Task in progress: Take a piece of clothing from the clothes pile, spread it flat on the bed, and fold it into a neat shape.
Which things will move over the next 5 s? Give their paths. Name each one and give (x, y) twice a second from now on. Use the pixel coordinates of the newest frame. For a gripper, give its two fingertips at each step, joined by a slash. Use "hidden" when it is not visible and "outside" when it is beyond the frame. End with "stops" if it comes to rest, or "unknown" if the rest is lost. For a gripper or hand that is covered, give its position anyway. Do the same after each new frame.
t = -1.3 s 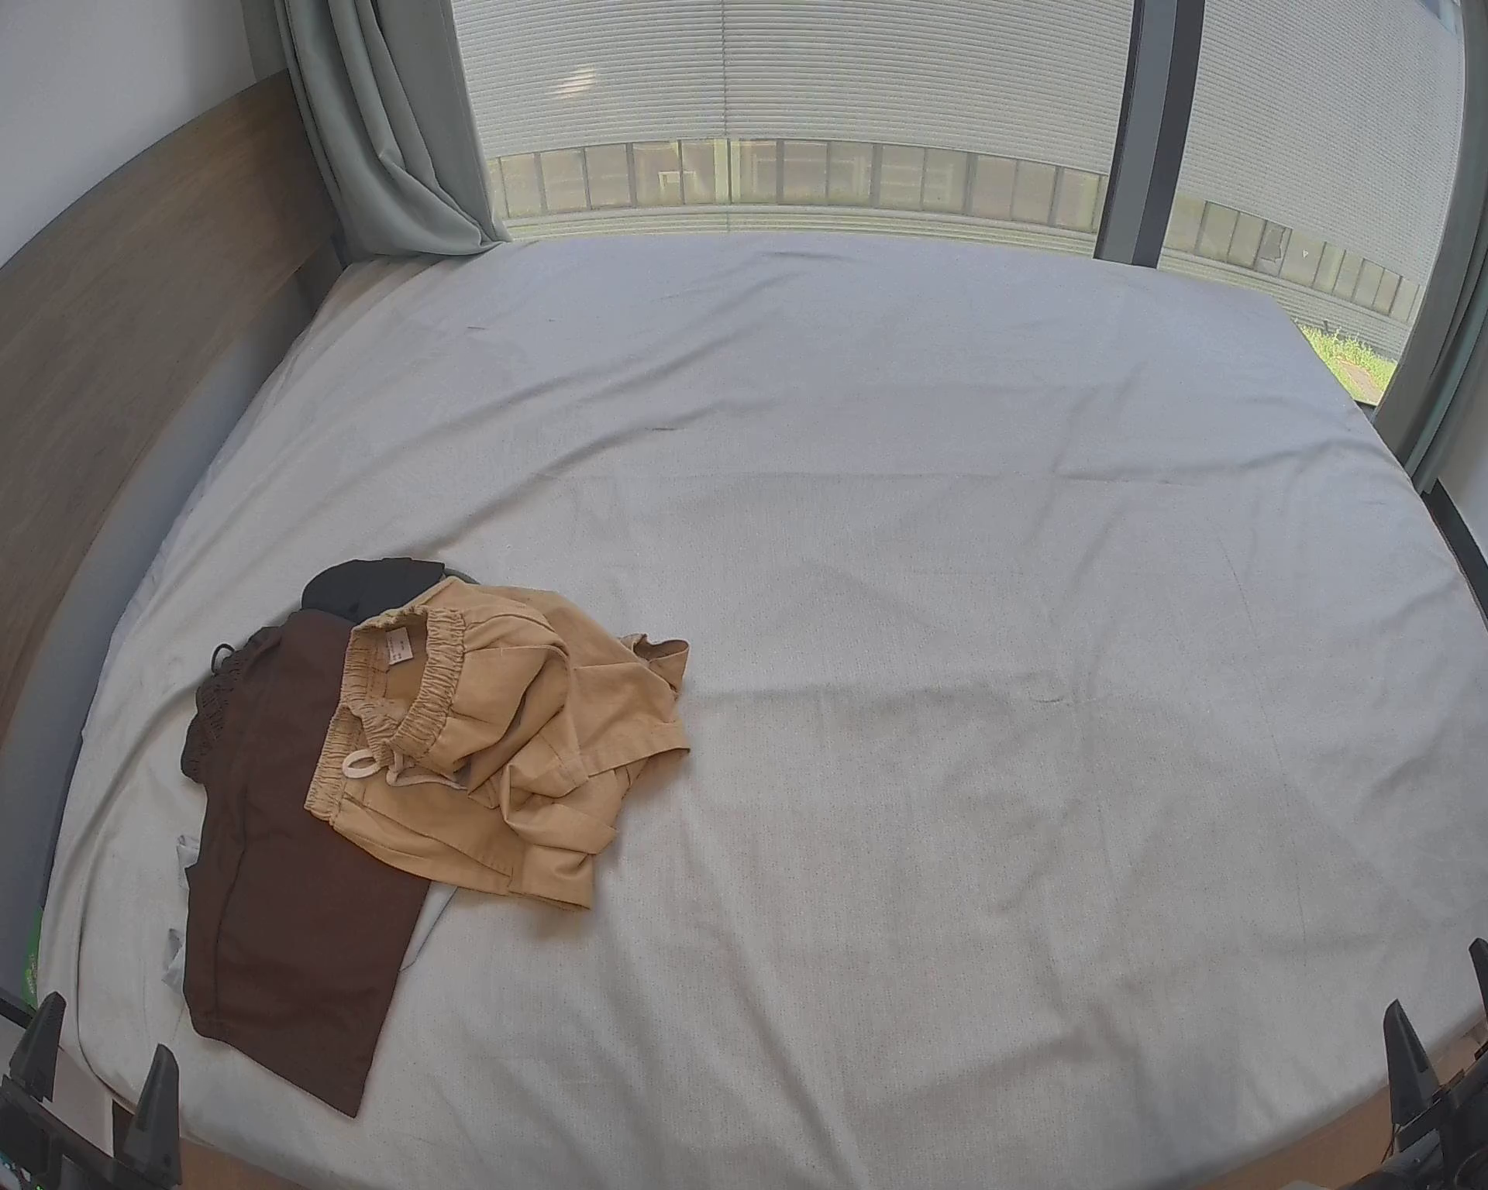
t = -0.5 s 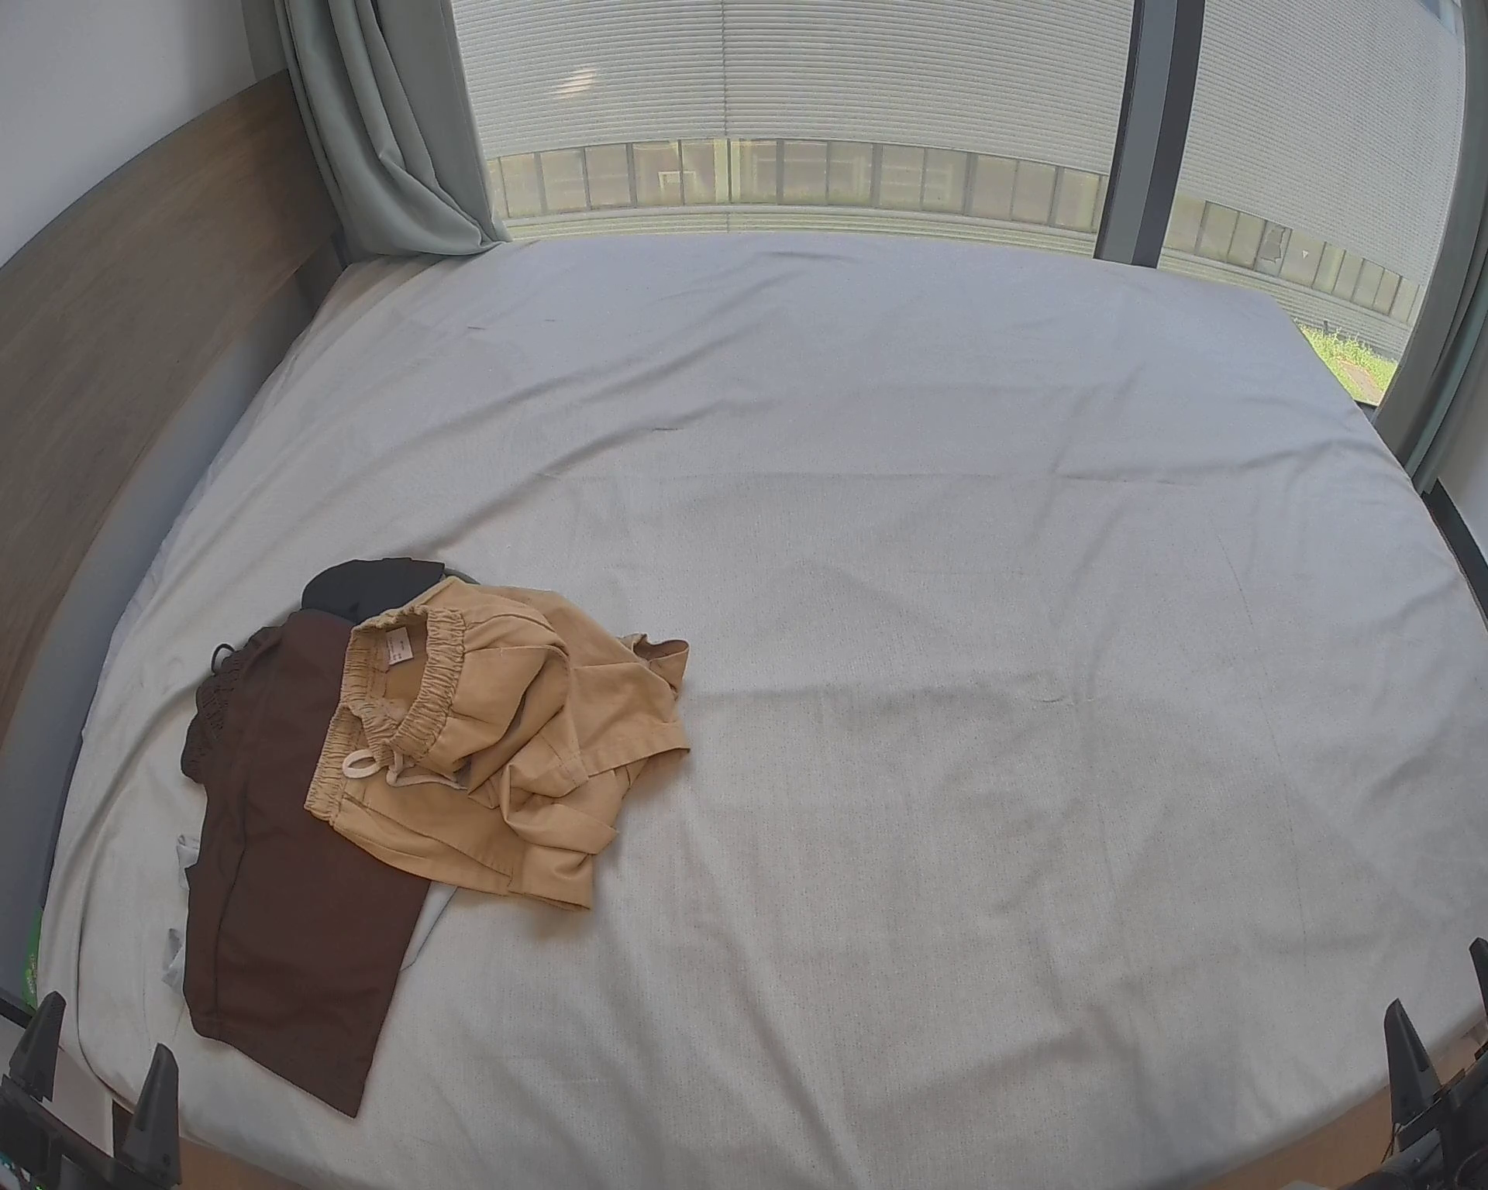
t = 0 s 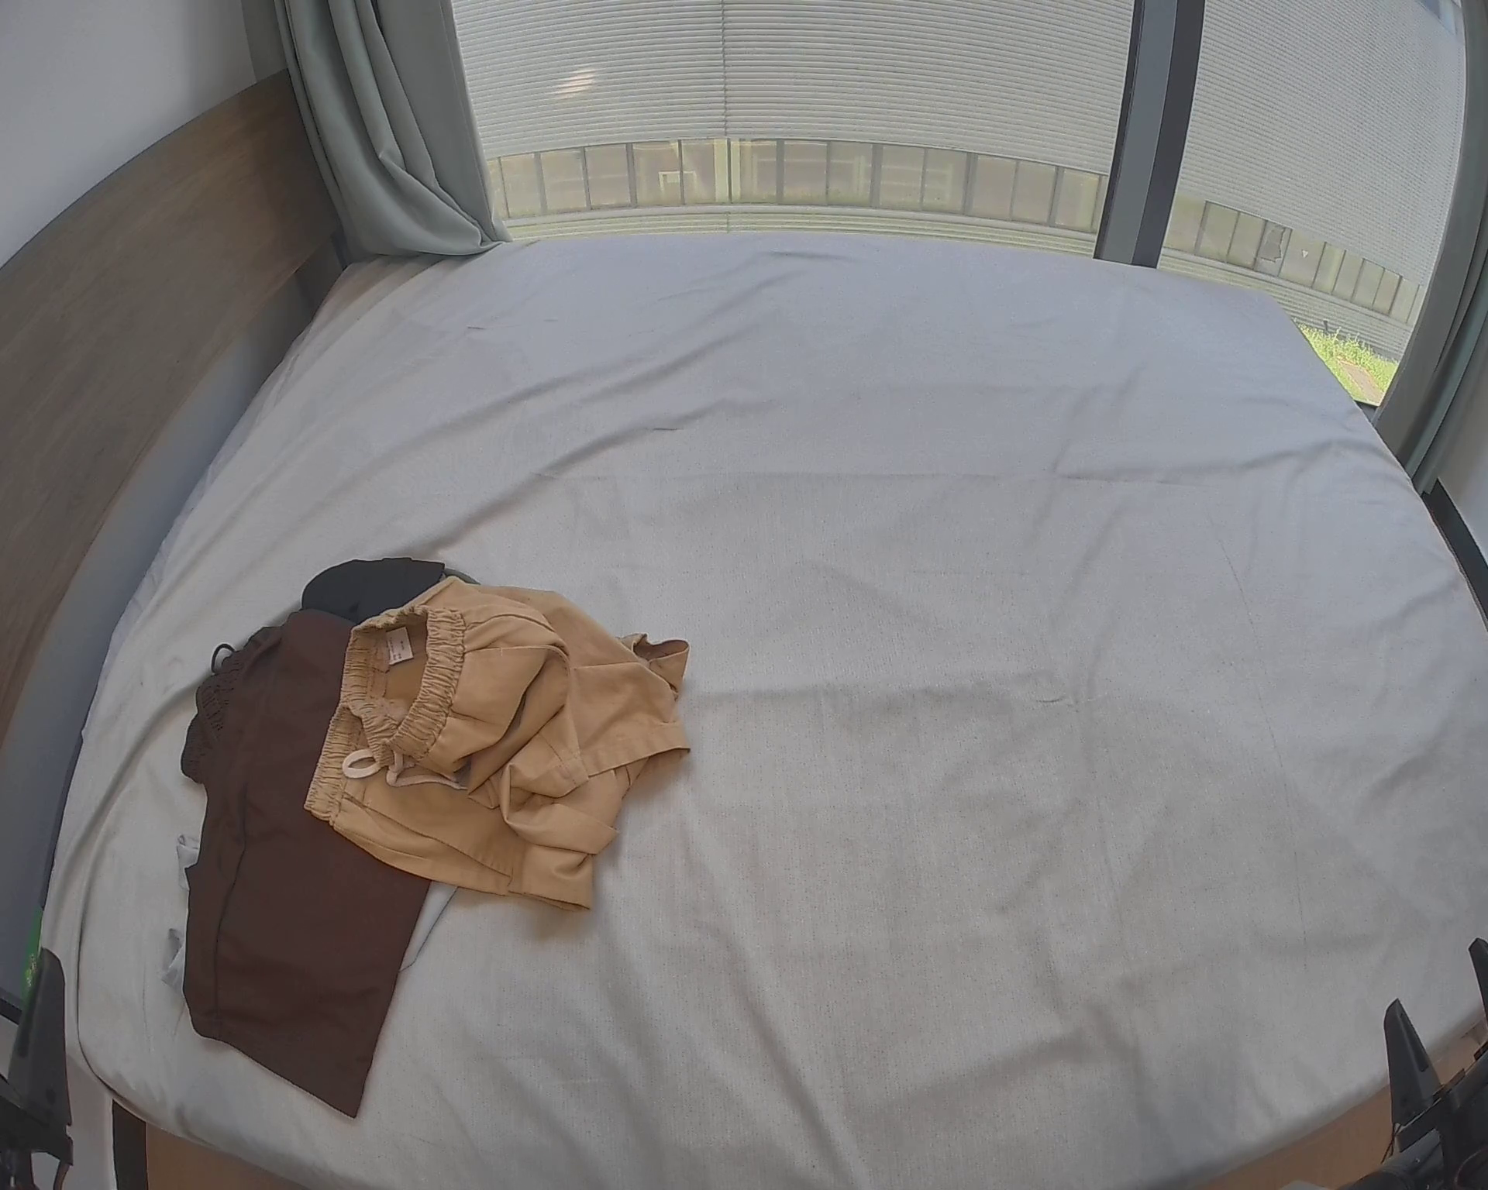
robot's left gripper: outside/(52, 954) outside/(64, 877) (38, 802)/(115, 840) (88, 764)/(169, 781) (124, 722)/(209, 721) (188, 710)/(265, 713) (245, 671)/(319, 662) (345, 648)/(421, 637) (408, 628)/(487, 615) (453, 642)/(532, 626) (484, 638)/(530, 630)

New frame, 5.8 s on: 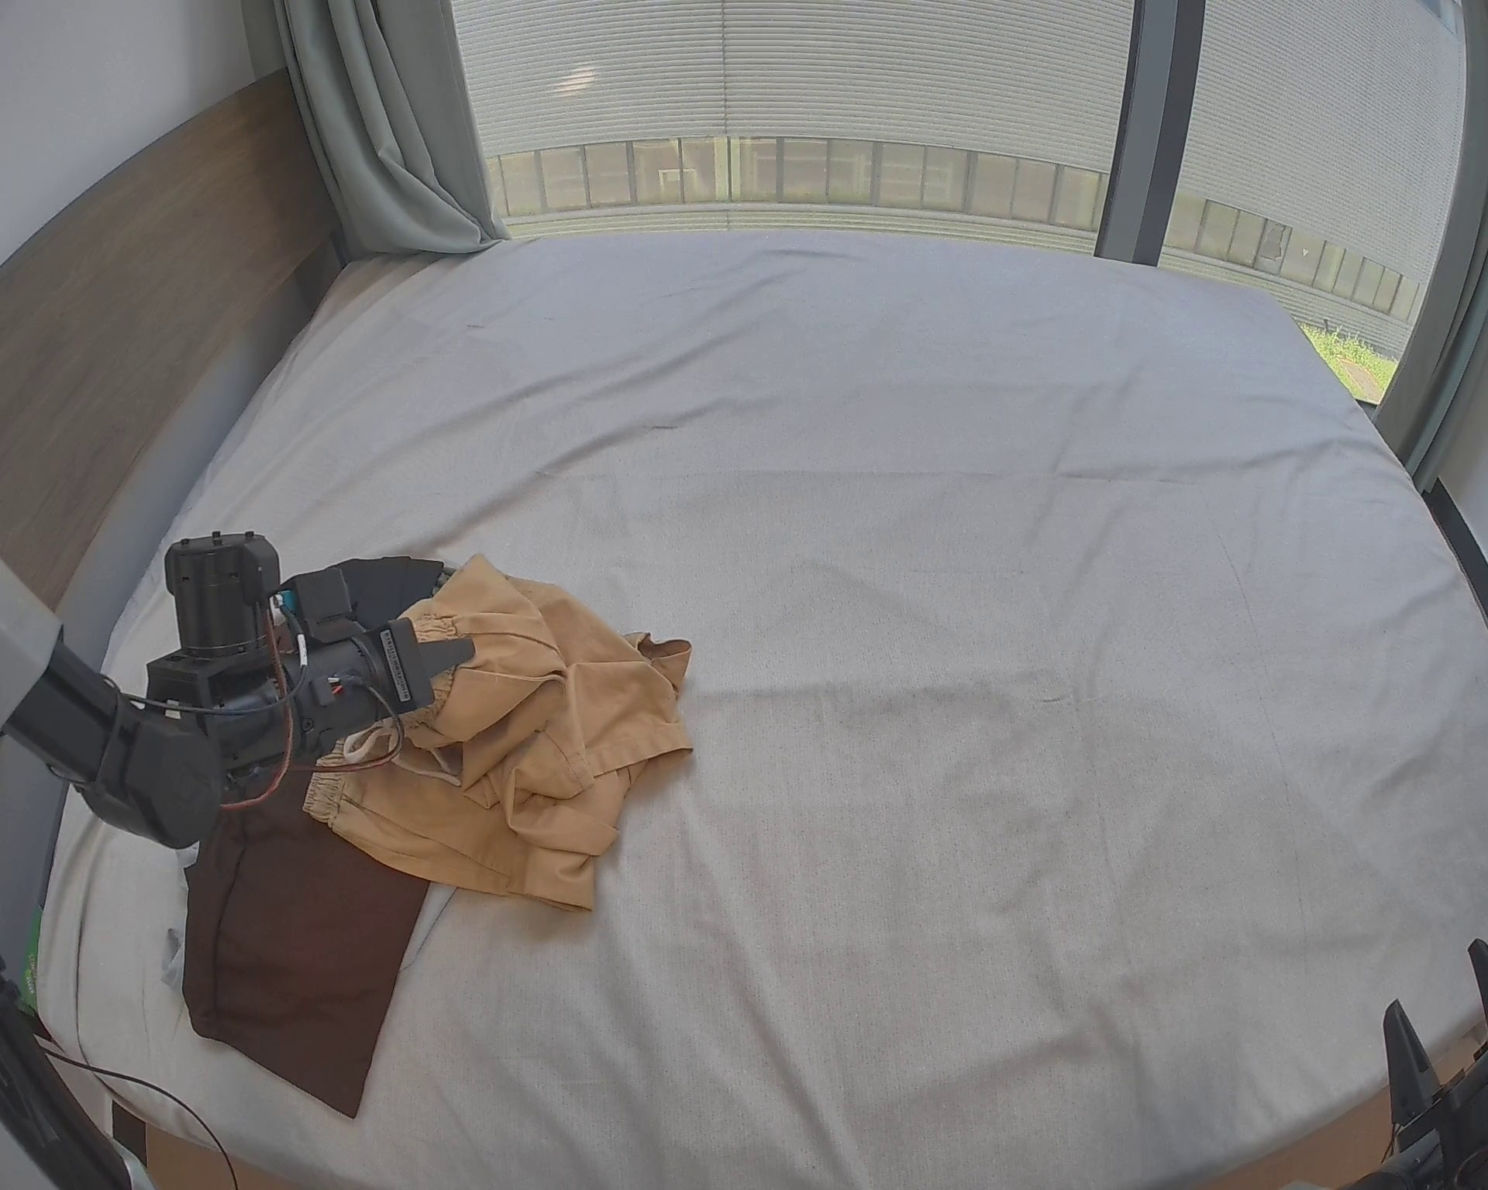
tan drawstring shorts: (500, 730) (503, 728) (506, 731) (518, 738) (542, 745) (562, 740) (622, 717) (729, 748) (871, 801) (1020, 783) (1028, 754)
robot's left gripper: (469, 653)/(473, 651) (418, 657)/(423, 655) (416, 675)/(420, 674) (450, 681)/(454, 679) (499, 653)/(503, 651) (532, 605)/(536, 600) (631, 498)/(634, 490) (842, 549)/(848, 541) (1056, 607)/(1063, 600) (1225, 362)/(1230, 350) (1020, 438)/(1025, 428)

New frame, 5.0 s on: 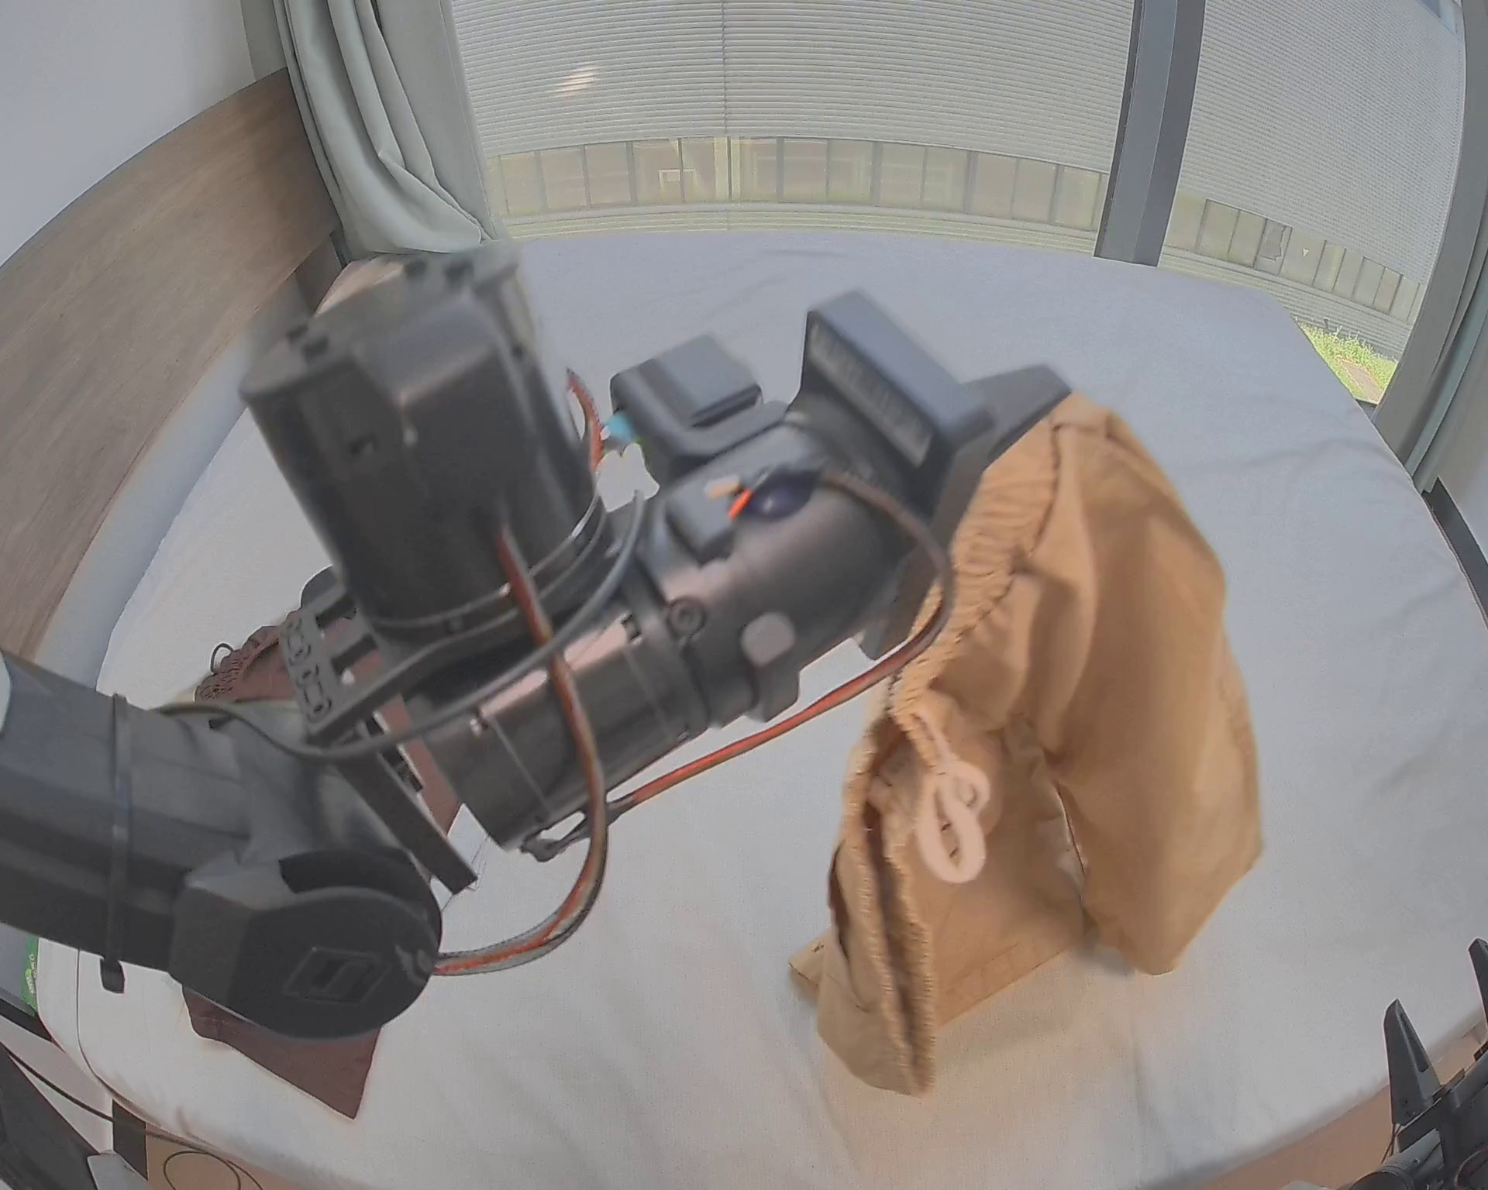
tan drawstring shorts: (1039, 748) (865, 827) (859, 844) (838, 850) (818, 854) stops
robot's left gripper: (1043, 407)/(1048, 397) (799, 634)/(804, 631) (666, 727)/(671, 725) (571, 740)/(575, 738) (519, 743)/(523, 741) (523, 747)/(527, 745) (518, 732)/(522, 730) (517, 707)/(521, 705) (532, 706)/(536, 704) stops
robot's right gripper: (1396, 1002)/(1474, 943) (1396, 1002)/(1475, 943) (1396, 1002)/(1474, 943) (1396, 1002)/(1475, 943) (1396, 1002)/(1475, 943) (1396, 1002)/(1475, 942) (1479, 931)/outside (1483, 796)/outside (1354, 798)/(1400, 735) (1246, 771)/(1299, 714) (1172, 806)/(1224, 766)

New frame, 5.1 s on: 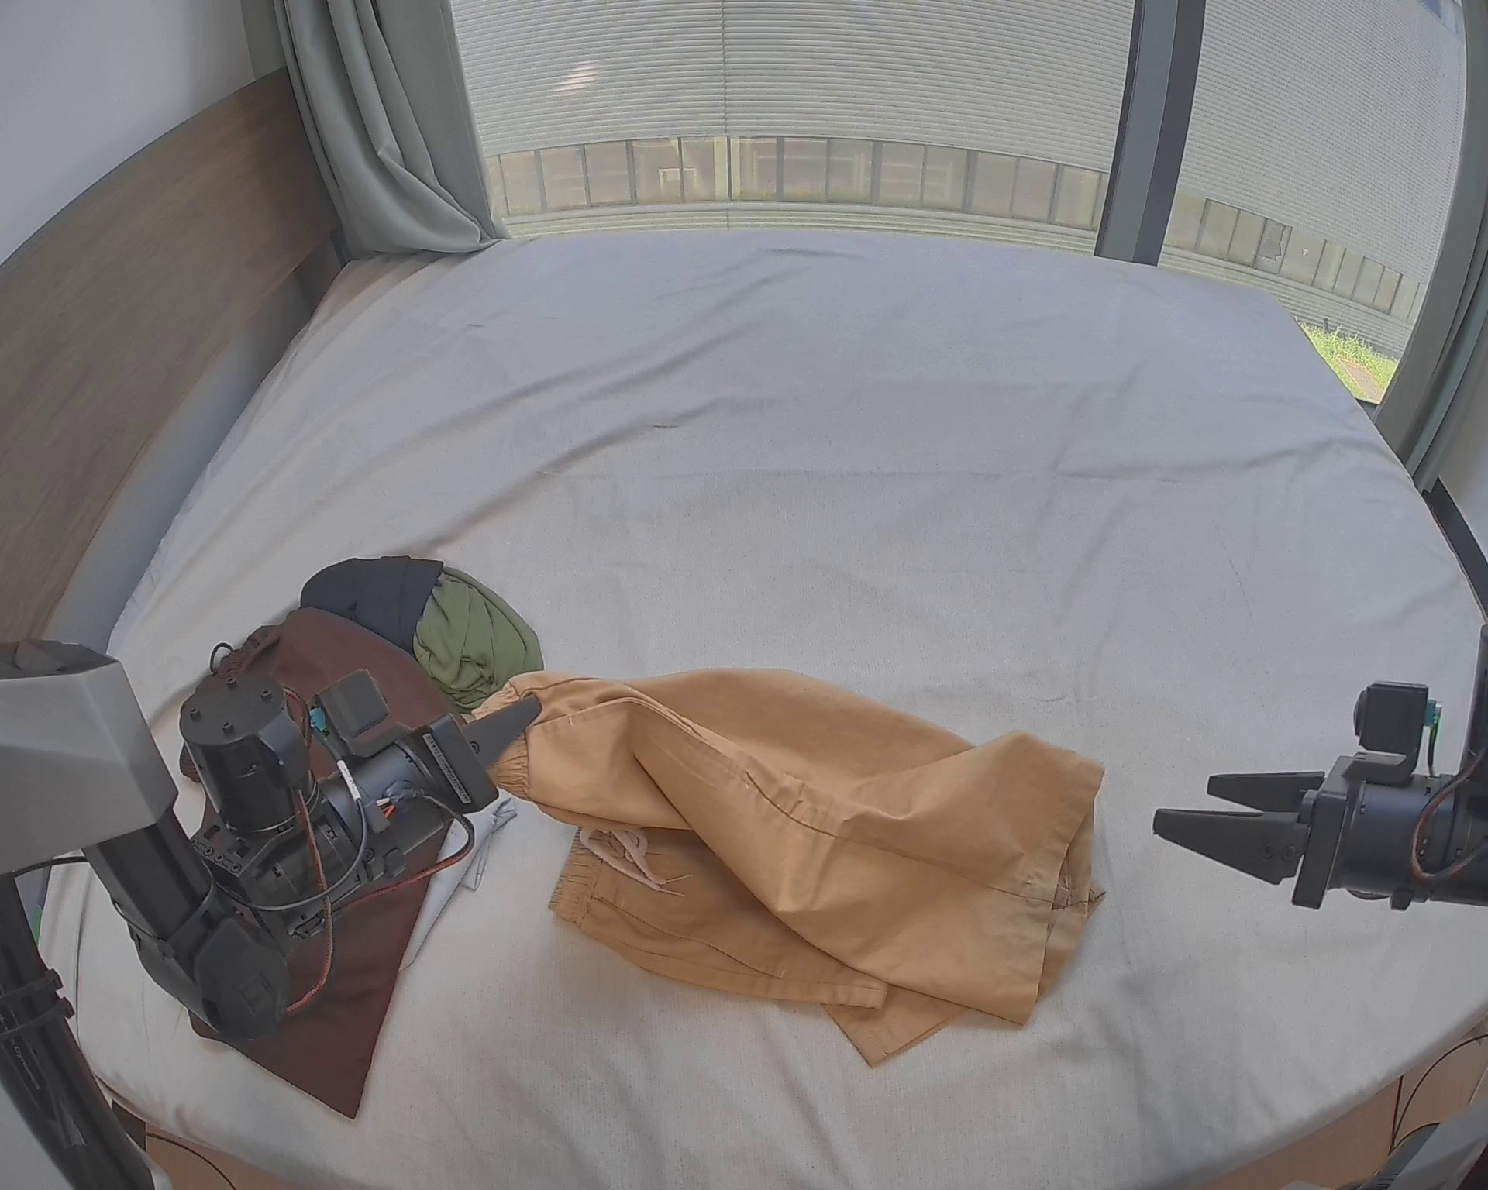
robot's right gripper: (1159, 814)/(1212, 780) (1103, 841)/(1158, 820) (1064, 866)/(1123, 848) (1037, 888)/(1097, 874) (1007, 896)/(1068, 891) (992, 911)/(1054, 909) (966, 902)/(1024, 906) (946, 884)/(1004, 889) (959, 874)/(992, 878) (990, 852)/(992, 852) (1019, 780)/(1021, 780)

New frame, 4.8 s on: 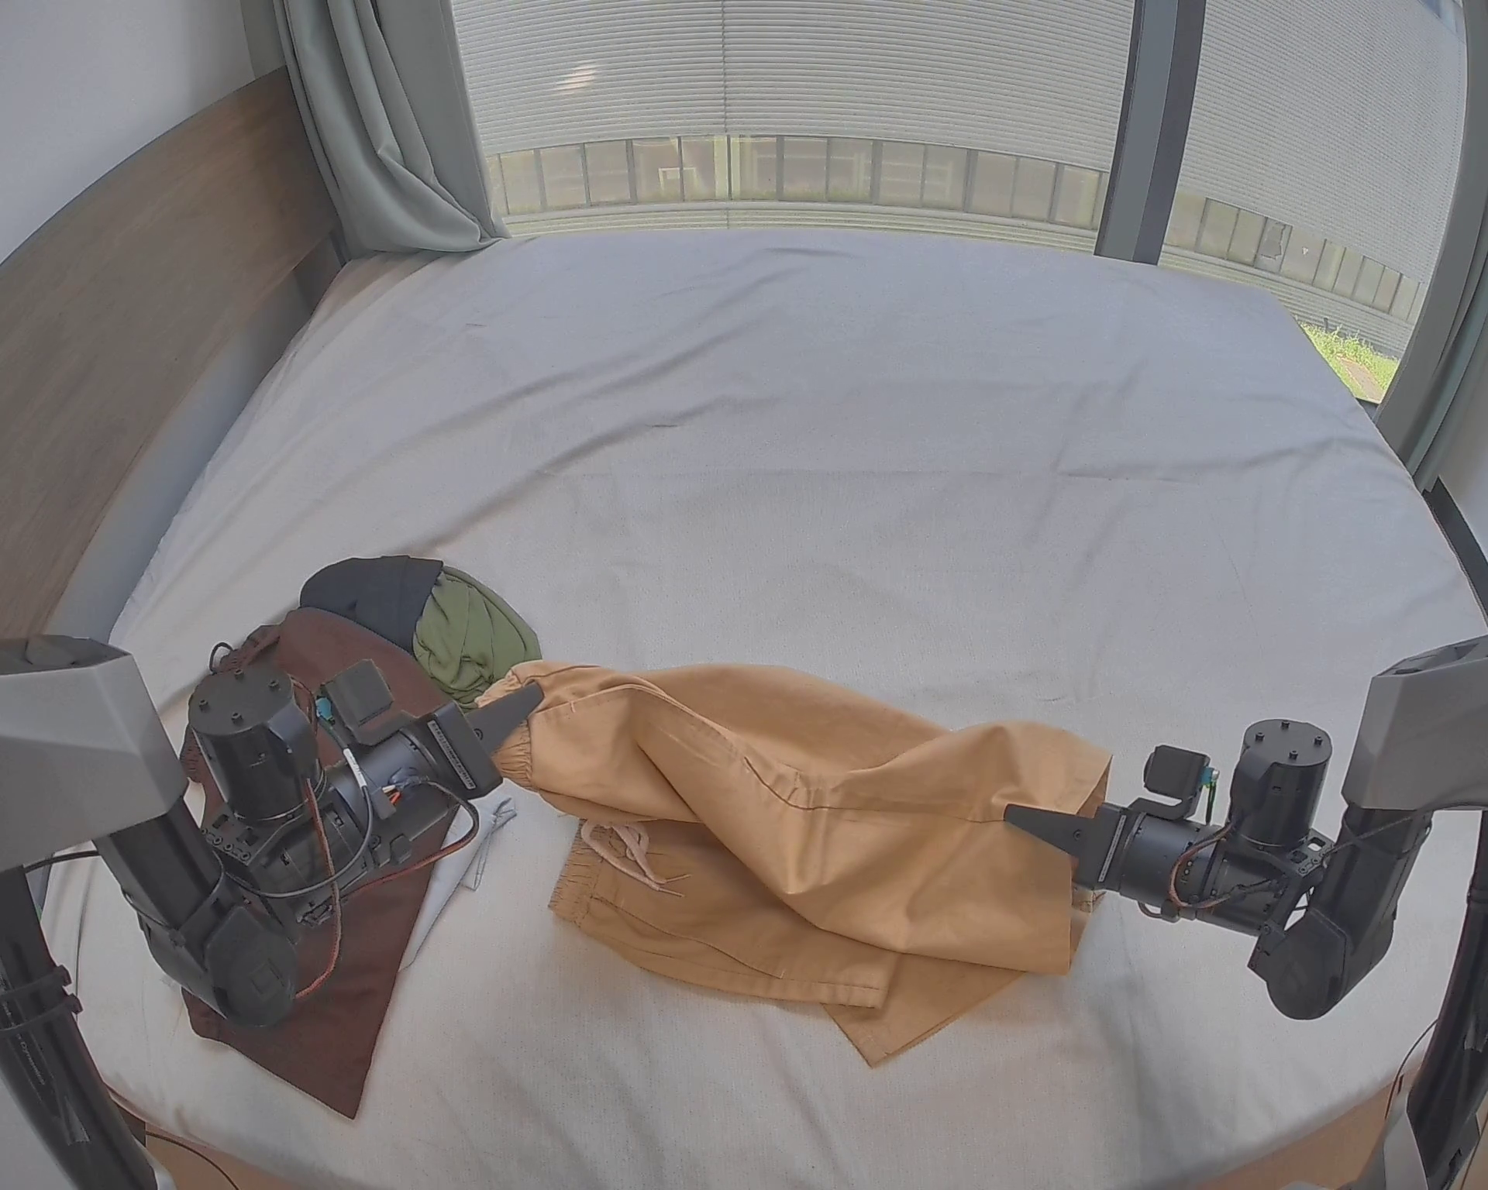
tan drawstring shorts: (816, 839) (809, 823) (795, 804) (781, 788) (788, 779) (796, 775) (800, 774) (799, 764) (801, 753) stops
robot's left gripper: (534, 696)/(538, 694) (504, 660)/(507, 659) (466, 624)/(469, 622) (441, 619)/(443, 618) (456, 641)/(459, 641) (459, 640)/(462, 639) (461, 646)/(464, 646) (466, 636)/(470, 636) (474, 578)/(478, 577) (498, 577)/(501, 576) (509, 568)/(512, 566)
robot's right gripper: (1009, 808)/(1011, 808) (1041, 730)/(1042, 731) (1070, 678)/(1071, 678) (1081, 641)/(1083, 642) (1108, 612)/(1110, 612) (1131, 592)/(1133, 594) (1142, 585)/(1144, 586) (1135, 560)/(1137, 561) (1105, 523)/(1107, 524) (1074, 511)/(1076, 512) (1046, 509)/(1048, 510)

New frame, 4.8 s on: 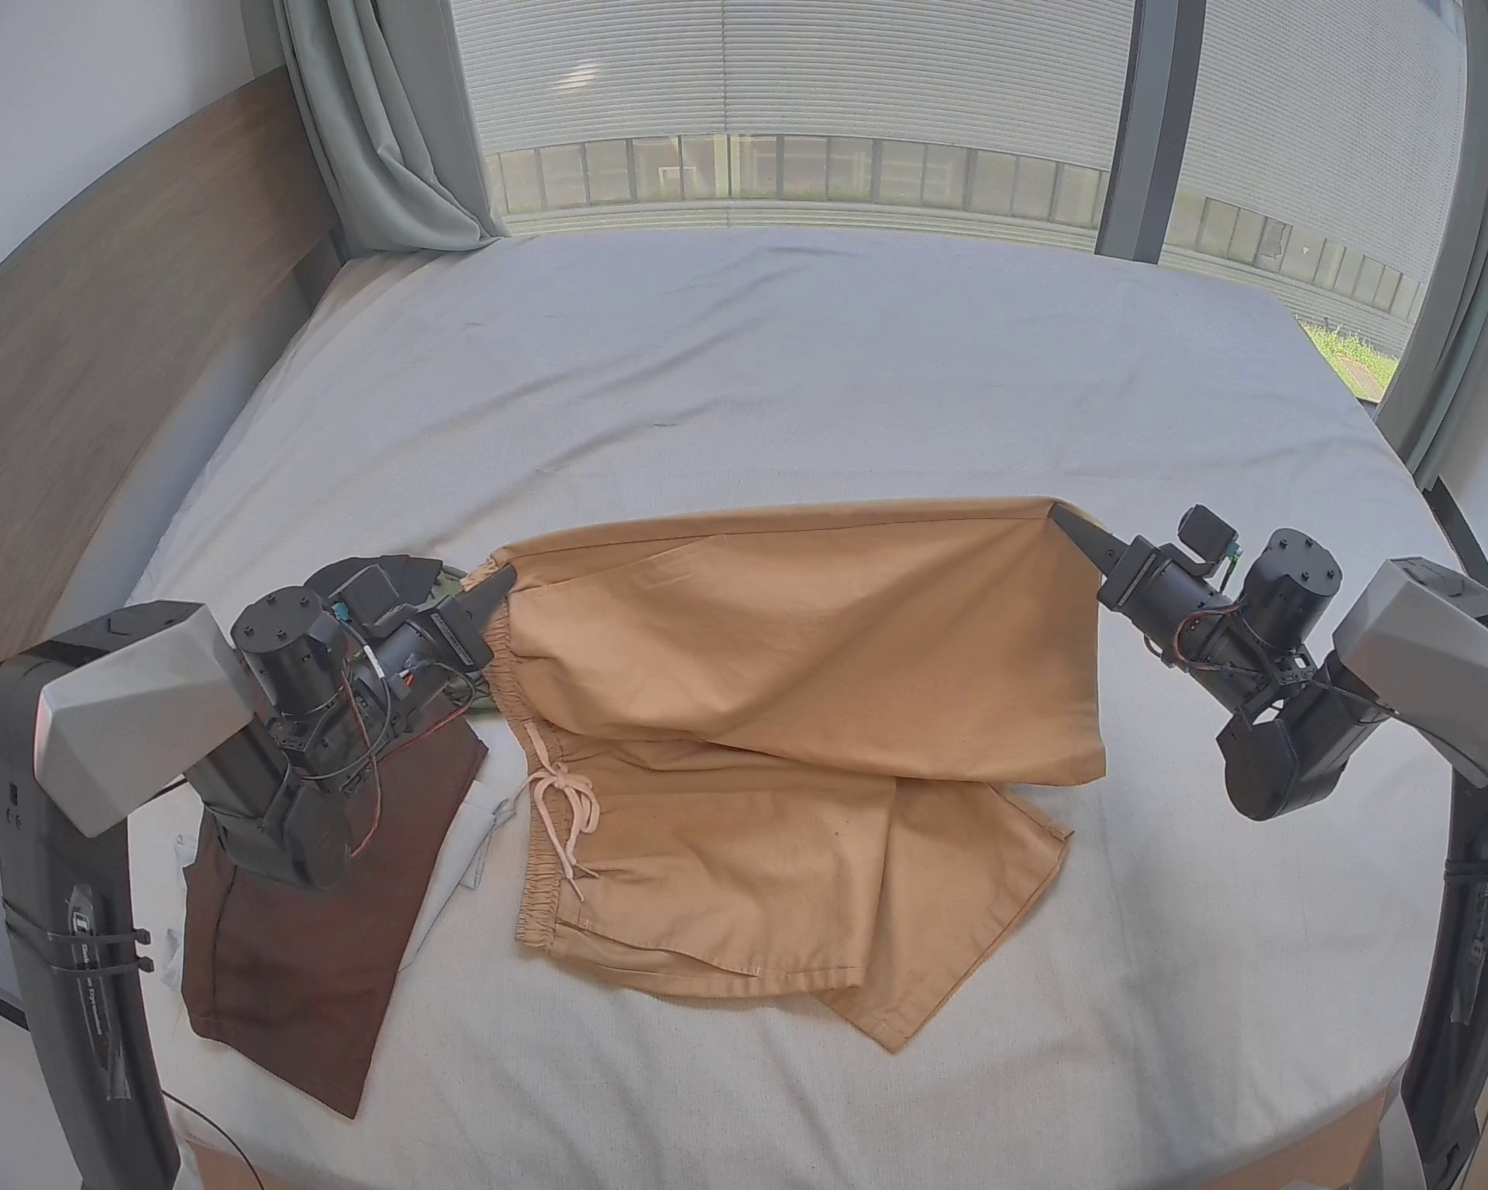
tan drawstring shorts: (797, 746) (786, 751) (785, 766) (784, 779) stops
robot's left gripper: (508, 576)/(511, 575) (513, 561)/(516, 559) (517, 571)/(521, 569) (502, 608)/(554, 571) (491, 678)/(541, 641) (443, 710)/(477, 682) (423, 740)/(474, 763) (432, 799)/(500, 843) (438, 810)/(505, 852) (442, 814)/(510, 858) (447, 818)/(515, 863)
robot's right gripper: (1056, 508)/(1058, 509) (1031, 516)/(1033, 516) (1015, 514)/(1019, 516) (994, 533)/(1037, 552) (995, 589)/(1040, 608) (1038, 643)/(1081, 659) (1049, 721)/(1097, 719) (1048, 757)/(1098, 758) (1042, 820)/(1094, 827) (1037, 836)/(1086, 856) (1017, 834)/(1065, 856)

